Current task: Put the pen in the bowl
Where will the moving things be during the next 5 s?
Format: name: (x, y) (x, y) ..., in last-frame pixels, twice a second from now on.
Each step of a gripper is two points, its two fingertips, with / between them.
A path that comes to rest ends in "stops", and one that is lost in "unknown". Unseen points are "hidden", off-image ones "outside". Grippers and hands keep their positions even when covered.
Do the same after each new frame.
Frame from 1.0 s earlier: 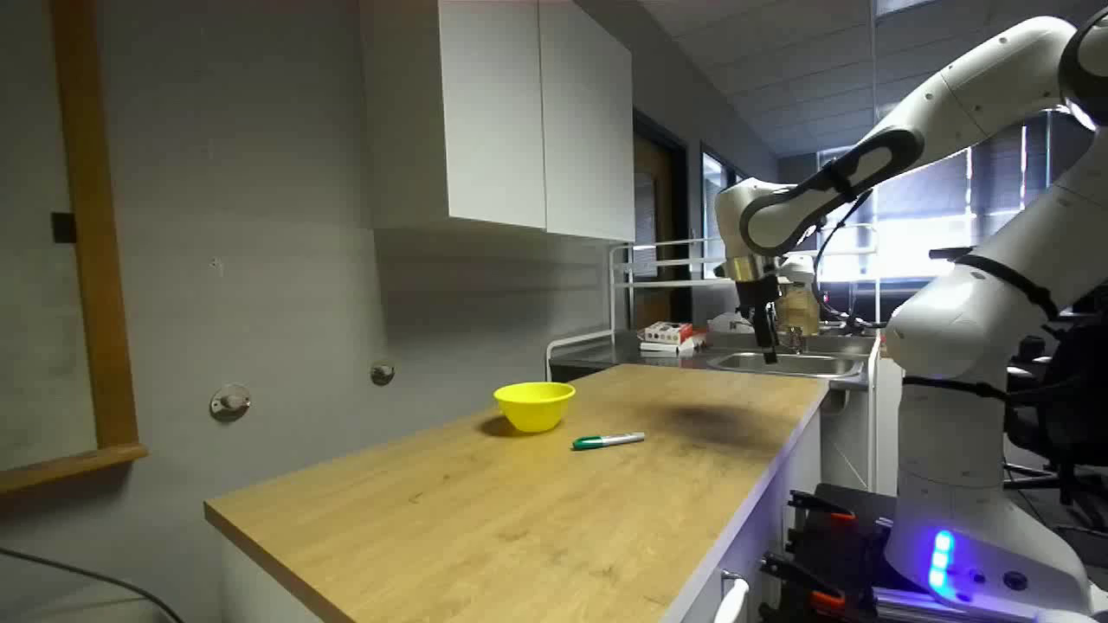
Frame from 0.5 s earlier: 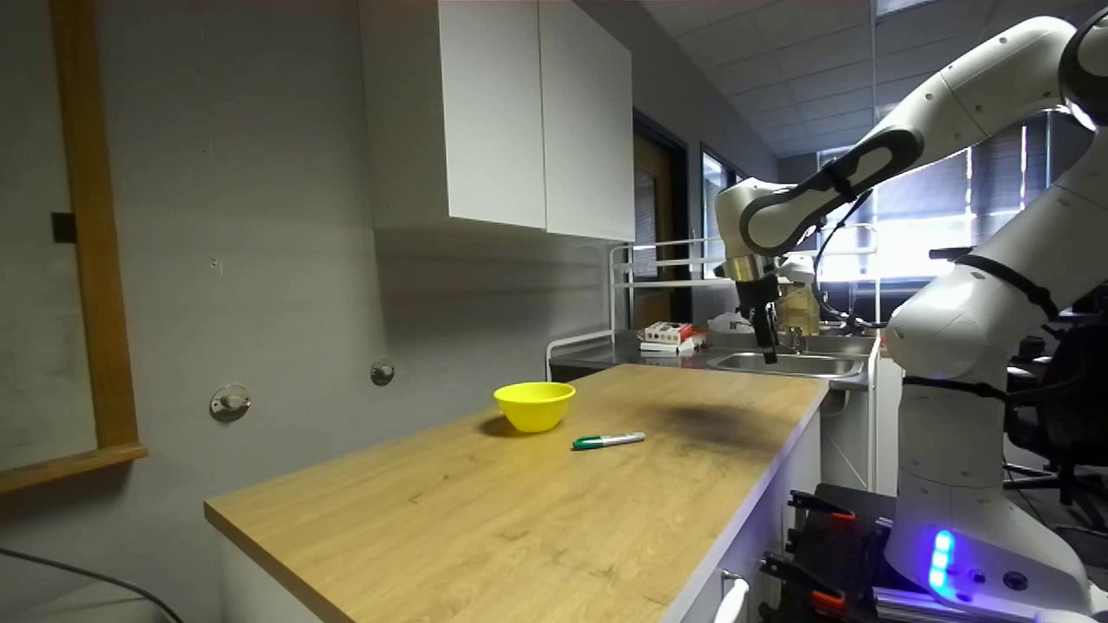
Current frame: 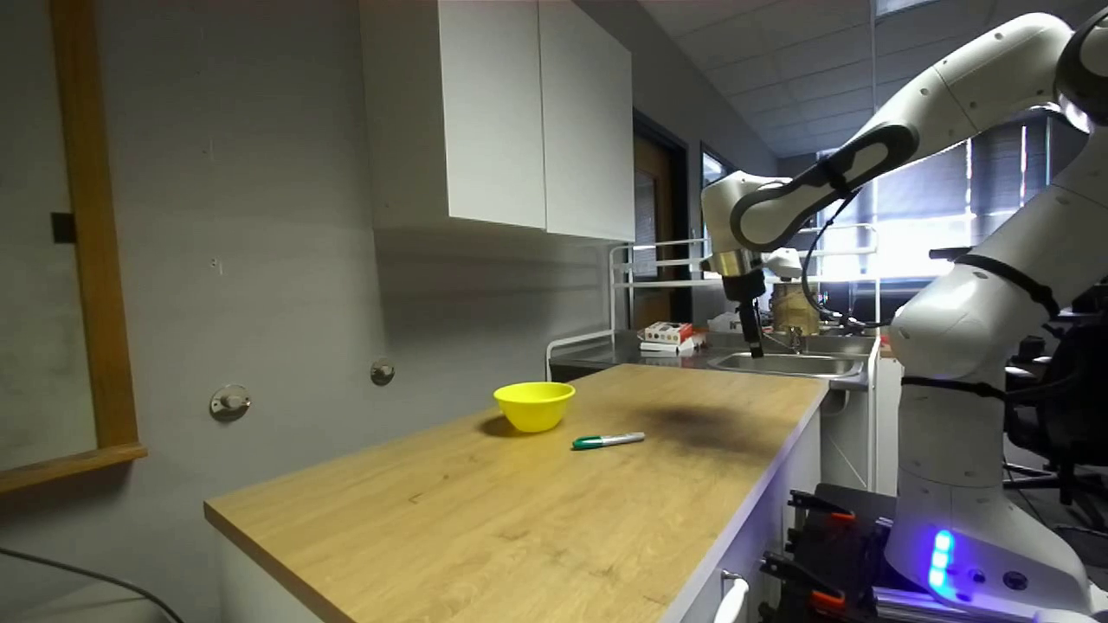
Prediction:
gripper: (759, 336)/(759, 354) (699, 316)/(706, 338) (638, 314)/(653, 333) (606, 344)/(628, 353) (591, 370)/(616, 375) (583, 380)/(607, 386) (591, 394)/(612, 404) (607, 412)/(628, 425) (607, 418)/(628, 432) (607, 424)/(628, 438) (610, 431)/(622, 440)

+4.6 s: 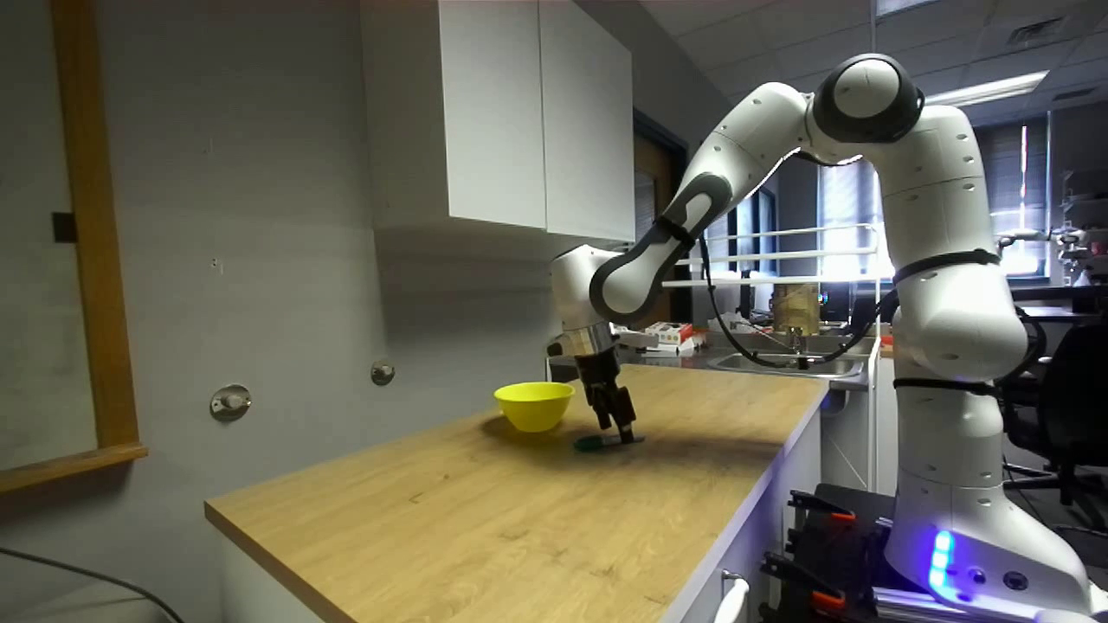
green and white marker pen: (608, 441) (606, 432) (605, 423) (609, 389) (606, 337) (578, 307) (532, 313) (491, 335) (484, 368) (495, 376) (503, 381)
gripper: (606, 424)/(627, 438) (611, 432)/(621, 439) (613, 429)/(618, 433) (616, 387)/(620, 391) (621, 334)/(621, 340) (589, 304)/(587, 309) (540, 311)/(538, 316) (499, 337)/(499, 342) (494, 373)/(495, 377) (502, 379)/(503, 382) (506, 384)/(505, 387)

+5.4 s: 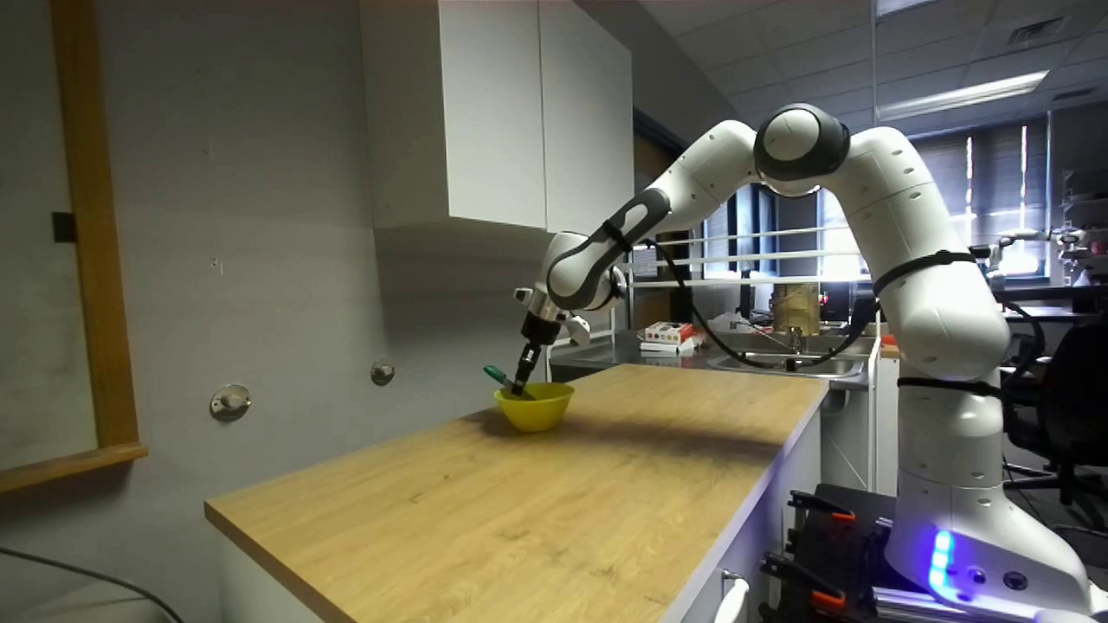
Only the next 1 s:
green and white marker pen: (509, 384) (523, 395) (523, 403)
gripper: (518, 388)/(517, 391) (539, 377)/(537, 383) (558, 373)/(554, 388)

